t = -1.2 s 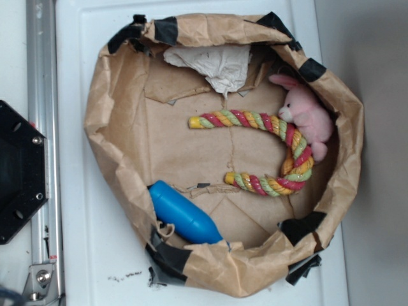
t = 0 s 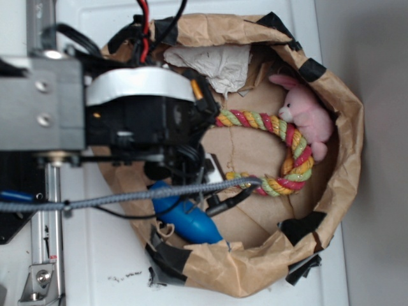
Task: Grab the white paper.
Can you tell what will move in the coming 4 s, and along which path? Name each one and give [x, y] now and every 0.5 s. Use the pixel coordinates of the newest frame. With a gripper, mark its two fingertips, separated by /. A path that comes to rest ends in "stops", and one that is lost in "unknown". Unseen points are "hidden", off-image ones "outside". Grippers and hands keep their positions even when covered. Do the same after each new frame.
crumpled white paper: [214, 65] [214, 65] [214, 65] [214, 65] [218, 63] [221, 62] stops
black robot gripper: [180, 94]/[208, 166] [192, 84]/[230, 150] [188, 62]/[228, 128] [181, 44]/[219, 107] [187, 44]/[219, 106] [194, 45]/[219, 104] [200, 46]/[219, 103] [203, 55]/[217, 98] [205, 61]/[216, 94]

